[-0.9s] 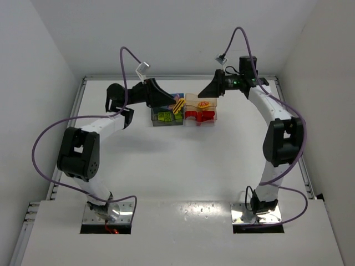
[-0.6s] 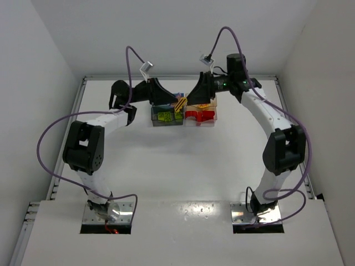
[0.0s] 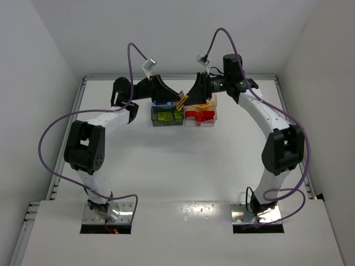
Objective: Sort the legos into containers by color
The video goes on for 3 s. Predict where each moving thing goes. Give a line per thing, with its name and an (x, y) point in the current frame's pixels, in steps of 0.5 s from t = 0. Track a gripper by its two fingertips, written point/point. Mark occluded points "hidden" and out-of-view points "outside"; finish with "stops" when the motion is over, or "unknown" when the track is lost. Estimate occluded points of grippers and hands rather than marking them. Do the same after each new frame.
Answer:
yellow lego with black stripes: (183, 102) (183, 103) (197, 111) (204, 97) (209, 94) (209, 101) (209, 104)
purple lego: (179, 98) (179, 98) (166, 77) (163, 83) (161, 84) (167, 87) (170, 89)
robot's left gripper: (181, 96)/(181, 98) (182, 96)/(182, 97) (167, 76)/(169, 77) (163, 84)/(168, 86) (158, 85)/(163, 87) (161, 86)/(166, 87) (170, 96)/(175, 97)
robot's right gripper: (183, 103)/(183, 100) (180, 104)/(180, 102) (194, 112)/(195, 110) (201, 92)/(206, 90) (207, 94)/(213, 92) (202, 96)/(215, 92) (209, 84)/(224, 80)

